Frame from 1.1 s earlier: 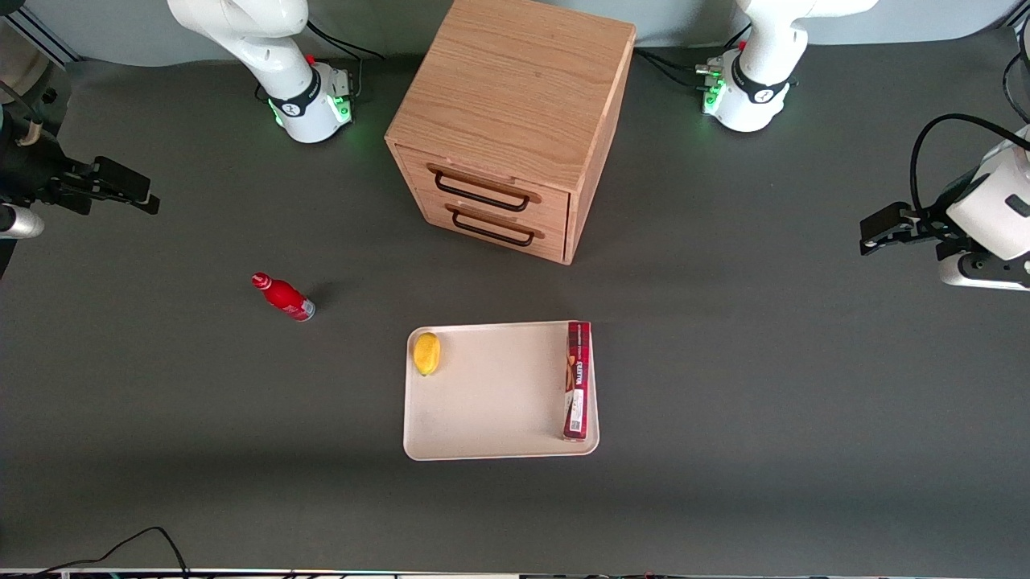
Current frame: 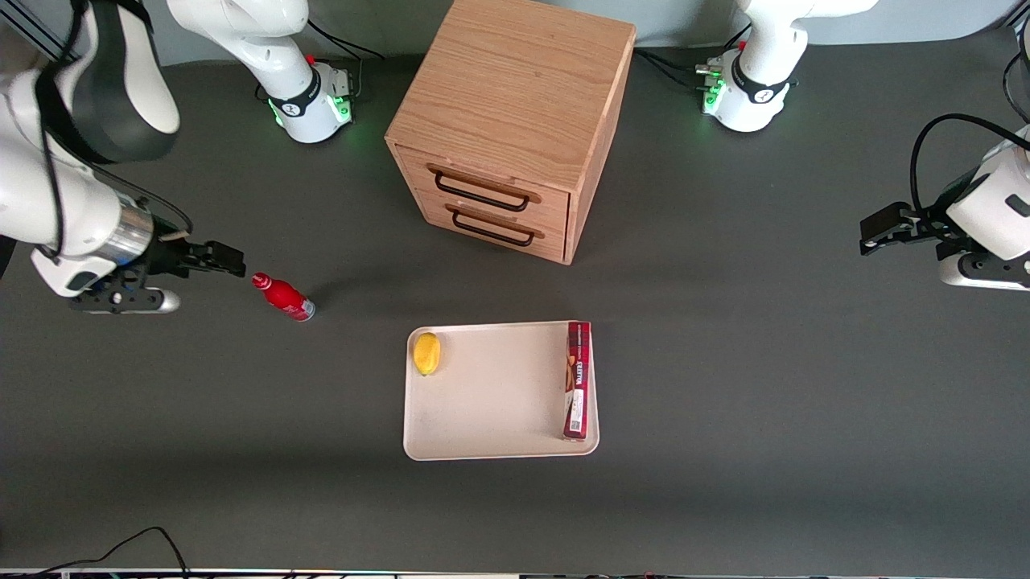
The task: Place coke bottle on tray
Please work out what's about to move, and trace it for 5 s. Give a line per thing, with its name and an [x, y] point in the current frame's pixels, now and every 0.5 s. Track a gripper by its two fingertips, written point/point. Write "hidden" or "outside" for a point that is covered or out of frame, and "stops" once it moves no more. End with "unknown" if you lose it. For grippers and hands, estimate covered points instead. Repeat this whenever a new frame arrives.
red coke bottle: [285, 298] [285, 298] [284, 297] [275, 287] [266, 278] [249, 268] [202, 257] [264, 283] [353, 345] [407, 406] [420, 417]
gripper: [192, 274]/[243, 273] [232, 275]/[278, 273] [230, 281]/[273, 278] [246, 283]/[269, 281] [251, 283]/[266, 282] [206, 241]/[222, 240] [127, 201]/[147, 200] [212, 268]/[231, 270] [345, 339]/[363, 342] [381, 393]/[397, 397] [397, 402]/[413, 406]

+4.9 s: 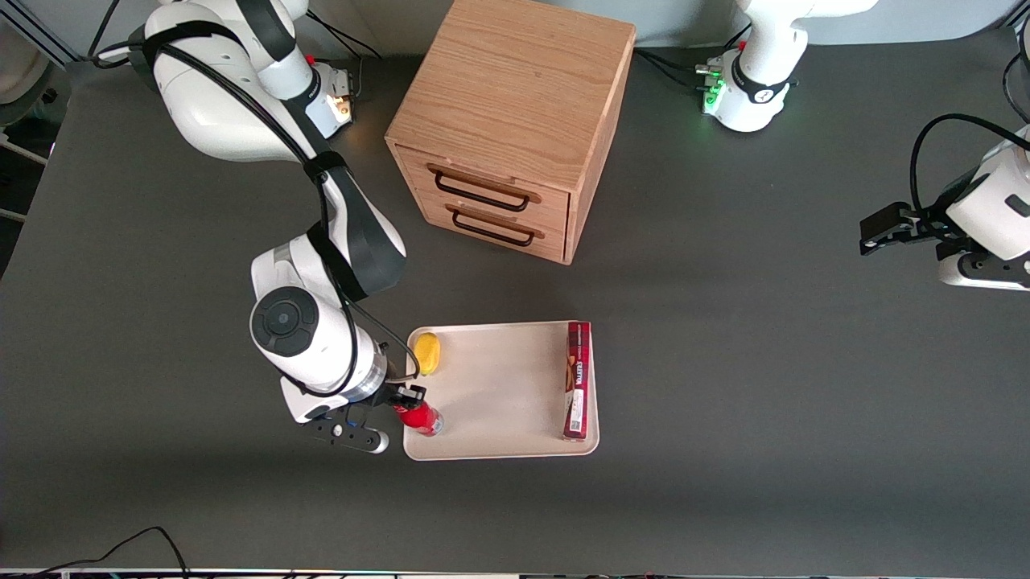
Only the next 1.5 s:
gripper: [394, 401]/[410, 405] [401, 403]/[417, 406] [387, 403]/[426, 412] [332, 371]/[383, 383]

